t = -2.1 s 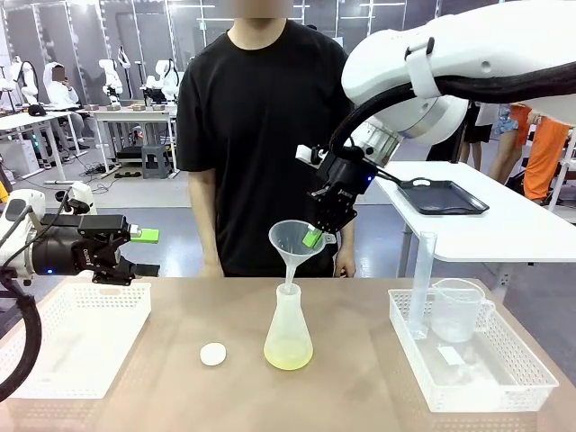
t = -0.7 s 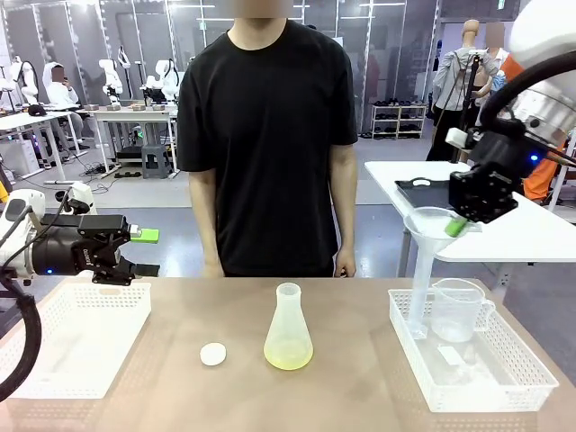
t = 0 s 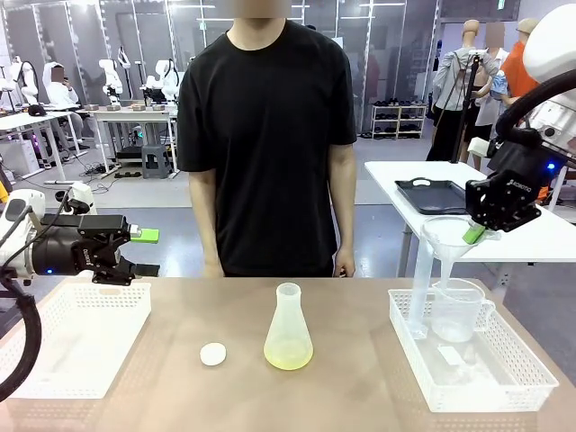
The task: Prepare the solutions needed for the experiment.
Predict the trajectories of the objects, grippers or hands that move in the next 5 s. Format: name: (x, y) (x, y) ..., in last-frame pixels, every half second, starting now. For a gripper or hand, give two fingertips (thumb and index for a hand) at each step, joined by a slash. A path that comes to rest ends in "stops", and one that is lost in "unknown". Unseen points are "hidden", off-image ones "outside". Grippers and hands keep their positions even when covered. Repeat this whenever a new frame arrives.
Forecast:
clear plastic funnel: (452, 246) (454, 278) (455, 310) (460, 326) (464, 342) (467, 352) stops
conical flask with yellow liquid: (288, 331) (288, 331) (288, 331) (288, 313) (288, 295) (280, 277) (275, 271) (274, 271) (265, 269) (269, 269) (272, 268)
white screw cap: (212, 354) (212, 354) (212, 354) (212, 354) (212, 354) (212, 354) (212, 353) (233, 302) (262, 229) stops
hand on the left: (222, 286)/(214, 301) (254, 284)/(244, 309) (285, 282)/(275, 317) (281, 266)/(279, 297) (278, 251)/(284, 277) (270, 235)/(281, 259) (244, 286)/(245, 307) (238, 294)/(234, 309) (257, 221)/(259, 234) (281, 216)/(260, 232) (251, 215)/(261, 214)
hand on the right: (337, 274)/(346, 279) (338, 273)/(346, 278) (340, 272)/(347, 276) (332, 262)/(340, 270) (324, 253)/(334, 263) (299, 243)/(302, 260) (283, 238)/(278, 261) (280, 237)/(275, 261) (270, 238)/(264, 257) (272, 237)/(265, 256) (275, 236)/(271, 255)
robot's right gripper: (470, 243)/(468, 242) (471, 272)/(469, 271) (475, 304)/(472, 303) (485, 320)/(468, 314) (491, 319)/(462, 307) (492, 319)/(461, 307) (492, 319)/(461, 307) (483, 298)/(454, 284) (443, 255)/(420, 232) (399, 234)/(389, 203) (388, 240)/(384, 206)

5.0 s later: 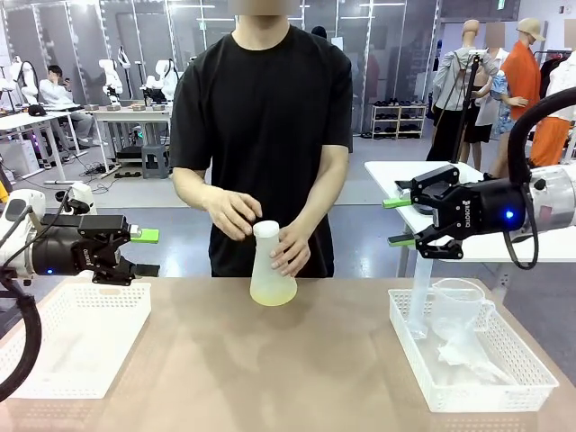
conical flask with yellow liquid: (272, 268) (267, 274) (261, 315) (258, 331) stops
white screw cap: (265, 229) (264, 233) (259, 274) (257, 291) stops
white plastic basket: (470, 351) (470, 351) (470, 351) (470, 351) (470, 351) (470, 351) (470, 351) (470, 351) (463, 317) (451, 262) (440, 214)
clear graduated cylinder: (421, 286) (421, 286) (421, 286) (421, 286) (421, 286) (421, 286) (421, 286) (421, 286) (419, 260) (416, 217) (414, 179)
clear beaker with handle: (457, 311) (457, 311) (457, 311) (457, 311) (457, 311) (457, 311) (457, 311) (457, 311) (452, 282) (443, 234) (437, 192)
hand on the left: (251, 215)/(261, 214) (267, 226)/(265, 254) (263, 266)/(258, 290) (257, 277)/(253, 295) (249, 268)/(251, 278) (265, 257)/(273, 263) (341, 269)/(350, 279) (438, 329)/(448, 347) (468, 327)/(478, 346) (449, 270)/(460, 286) (435, 220)/(446, 233)
hand on the right: (275, 236)/(271, 255) (275, 234)/(269, 258) (318, 247)/(321, 258) (331, 252)/(336, 258) (324, 252)/(329, 258) (323, 246)/(327, 254) (350, 242)/(355, 252) (385, 258)/(392, 272) (401, 246)/(407, 262) (406, 212)/(410, 226) (411, 181)/(413, 193)
robot's left gripper: (159, 238)/(159, 269) (159, 238)/(159, 269) (159, 238)/(159, 269) (159, 238)/(159, 269) (159, 238)/(159, 269) (199, 238)/(201, 261) (210, 257)/(216, 256) (210, 255)/(215, 258) (206, 266)/(212, 246) (211, 281)/(215, 248) (211, 283)/(216, 250)
robot's right gripper: (388, 240)/(384, 206) (384, 249)/(379, 215) (386, 250)/(381, 213) stops

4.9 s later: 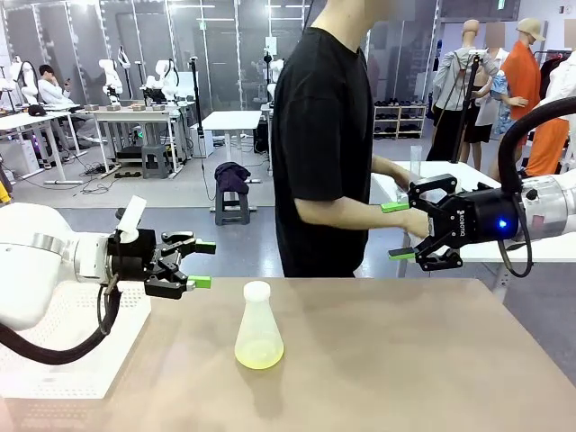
conical flask with yellow liquid: (258, 331) (258, 331) (258, 331) (258, 331) (258, 331) (258, 331) (258, 331) (258, 331) (257, 330) (251, 314) (207, 266)
white screw cap: (256, 291) (256, 291) (256, 291) (256, 291) (256, 291) (256, 291) (256, 291) (256, 291) (253, 289) (248, 272) (201, 223)
white plastic basket: (441, 217) (435, 201) (436, 192) stops
clear graduated cylinder: (414, 182) (416, 169) (419, 167) stops
clear beaker with handle: (436, 195) (437, 181) stops
hand on the left: (434, 224)/(445, 238) (440, 202)/(450, 213) (442, 193)/(452, 204) (435, 199)/(442, 211) (430, 207)/(434, 219) (430, 214)/(432, 227) (431, 220)/(429, 234) stops
hand on the right: (409, 184)/(412, 196) (415, 169)/(419, 180) (420, 165)/(424, 175) outside outside outside outside outside outside outside outside
robot's left gripper: (211, 282)/(216, 249) (215, 306)/(220, 275) (221, 315)/(228, 285) (228, 318)/(238, 290) (242, 321)/(253, 294) (258, 323)/(269, 296) (270, 315)/(279, 293) (276, 310)/(281, 301) (278, 305)/(279, 303) (274, 293)/(276, 288) (230, 238)/(234, 233)

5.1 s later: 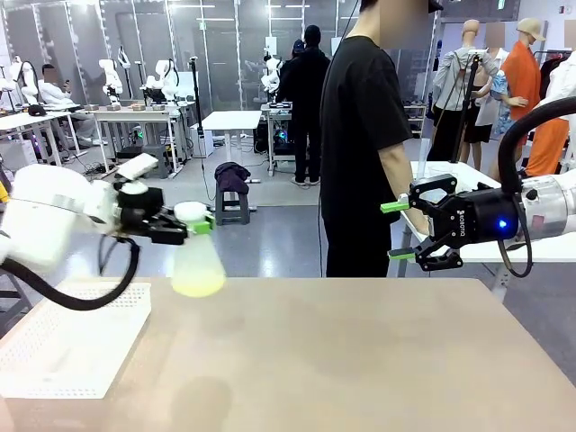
conical flask with yellow liquid: (196, 256) (111, 239) (56, 253) (55, 260) (58, 266) (71, 292) (80, 311) (84, 318) stops
white screw cap: (190, 212) (97, 195) (38, 211) (35, 218) (39, 224) (56, 253) (68, 273) (73, 280) stops
robot's left gripper: (216, 230)/(220, 225) (129, 211)/(132, 206) (74, 224)/(77, 219) (72, 230)/(74, 225) (74, 237)/(77, 231) (86, 271)/(90, 265) (95, 289)/(99, 283) (99, 298)/(103, 291) (94, 304)/(105, 289) (85, 310)/(103, 289) (84, 311)/(103, 288)

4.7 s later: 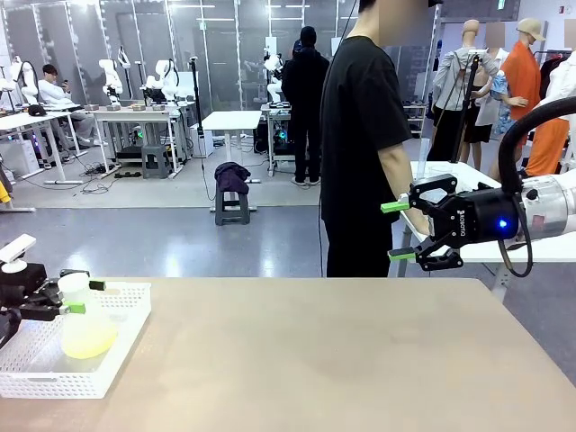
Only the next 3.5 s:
robot's left gripper: (84, 311)/(103, 288) (84, 311)/(103, 288) (82, 312)/(101, 289) (56, 314)/(76, 290) (26, 297)/(45, 274) (7, 231)/(31, 222) (35, 198)/(69, 217) (83, 198)/(111, 230)

